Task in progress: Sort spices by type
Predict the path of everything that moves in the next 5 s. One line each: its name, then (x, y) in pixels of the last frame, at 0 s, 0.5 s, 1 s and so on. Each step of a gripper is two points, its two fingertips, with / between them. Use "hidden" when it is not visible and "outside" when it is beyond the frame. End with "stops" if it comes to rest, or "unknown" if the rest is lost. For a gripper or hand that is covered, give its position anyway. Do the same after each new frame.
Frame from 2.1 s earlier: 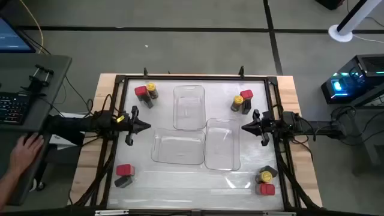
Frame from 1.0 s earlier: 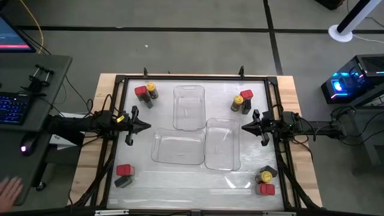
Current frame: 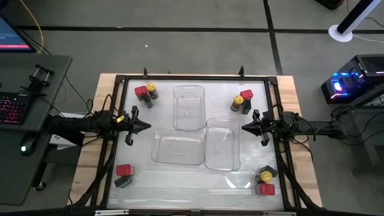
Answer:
yellow-capped spice jar: (152, 91) (152, 91) (152, 91) (152, 91) (152, 91) (152, 91) (152, 91) (152, 92) (152, 92) (154, 94) (172, 96)
robot's left gripper: (151, 126)/(151, 126) (151, 123)/(151, 123) (144, 87)/(144, 87) (136, 69)/(136, 69) (147, 71)/(149, 71) (143, 82)/(151, 85) (148, 84)/(157, 88) (146, 86)/(155, 90) (147, 88)/(156, 92) (149, 88)/(153, 91) (174, 80)/(177, 85)

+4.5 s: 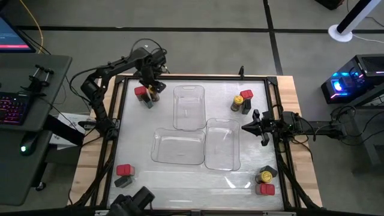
yellow-capped spice jar: (154, 94) (172, 96) (190, 99) (192, 100) (192, 102) (192, 102) (192, 102) (192, 101) (193, 100) (194, 99) (199, 84)
robot's left gripper: (149, 88)/(153, 91) (174, 80)/(177, 85) (180, 92)/(181, 98) (180, 94)/(181, 99) (186, 91)/(187, 97) (190, 95)/(191, 105) (195, 93)/(195, 103) (195, 97)/(195, 107) (196, 96)/(196, 105) (198, 97)/(198, 102) (201, 83)/(203, 87)

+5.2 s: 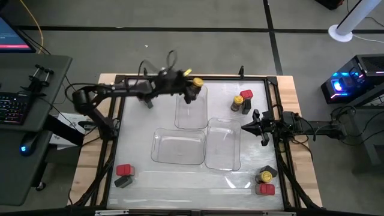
yellow-capped spice jar: (195, 87) (191, 92) (191, 94) stops
robot's left gripper: (197, 84)/(200, 88) (192, 89)/(195, 92) (192, 90)/(196, 93) (192, 91)/(197, 95) (192, 89)/(197, 94) (187, 79)/(193, 86) (169, 103)/(173, 109) (169, 88)/(173, 93) (168, 84)/(172, 88) (169, 85)/(171, 90) (168, 90)/(170, 95)
robot's right gripper: (241, 128)/(241, 128) (241, 128)/(241, 128) (241, 128)/(241, 128) (241, 128)/(241, 128) (241, 128)/(241, 128) (241, 128)/(241, 128) (241, 128)/(241, 128) (241, 124)/(241, 124) (254, 88)/(254, 88) (242, 91)/(243, 91) (233, 98)/(244, 94)

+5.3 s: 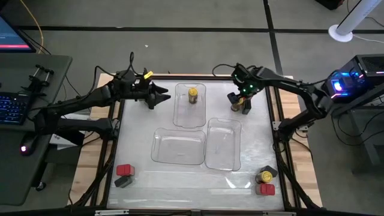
yellow-capped spice jar: (237, 103) (237, 103) (239, 103) (233, 96) (223, 83) (206, 87) (203, 94) (203, 93) stops
robot's left gripper: (168, 91)/(170, 96) (168, 90)/(170, 96) (168, 90)/(170, 95) (168, 90)/(170, 95) (168, 91)/(170, 96) (165, 94)/(168, 100) (155, 101)/(161, 105) (155, 107)/(162, 111) (161, 107)/(168, 111) (162, 108)/(168, 112) (171, 107)/(177, 111)
robot's right gripper: (232, 102)/(243, 97) (233, 104)/(243, 98) (236, 103)/(244, 99) (237, 99)/(243, 95) (221, 83)/(227, 78) (203, 92)/(208, 85) (203, 96)/(206, 88) (202, 94)/(205, 87) (202, 92)/(206, 85) (201, 95)/(205, 87) (199, 94)/(202, 87)

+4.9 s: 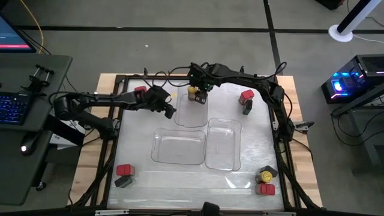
robot's left gripper: (171, 106)/(176, 110) (174, 110)/(179, 114) (173, 111)/(179, 115) (173, 111)/(179, 115) (173, 111)/(179, 115) (174, 112)/(179, 117) (176, 108)/(180, 113) (165, 100)/(171, 105) (167, 104)/(168, 104) (170, 98)/(170, 98) (171, 98)/(171, 98)
robot's right gripper: (200, 94)/(202, 86) (199, 97)/(201, 89) (198, 97)/(200, 89) (198, 97)/(200, 89) (198, 98)/(201, 87) (193, 88)/(196, 76) (201, 82)/(205, 69) (212, 87)/(213, 86) (212, 96)/(212, 96) (205, 98)/(205, 98) (201, 96)/(201, 96)

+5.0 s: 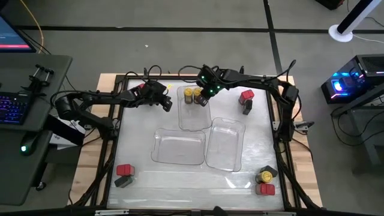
robot's left gripper: (171, 98)/(171, 98) (175, 98)/(175, 98) (173, 97)/(173, 97) (176, 102)/(176, 102) (179, 101)/(179, 101) (178, 100)/(178, 100) (172, 93)/(172, 93) (172, 92)/(172, 92) (177, 92)/(177, 92) (181, 101)/(181, 101) (182, 107)/(182, 107)
robot's right gripper: (201, 96)/(201, 96) (199, 96)/(199, 96) (202, 94)/(202, 94) (201, 94)/(201, 94) (196, 96)/(196, 96) (201, 95)/(201, 95) (213, 106)/(213, 106) (237, 143)/(237, 143) (245, 161)/(249, 153) (261, 172)/(265, 160) (262, 181)/(269, 170)

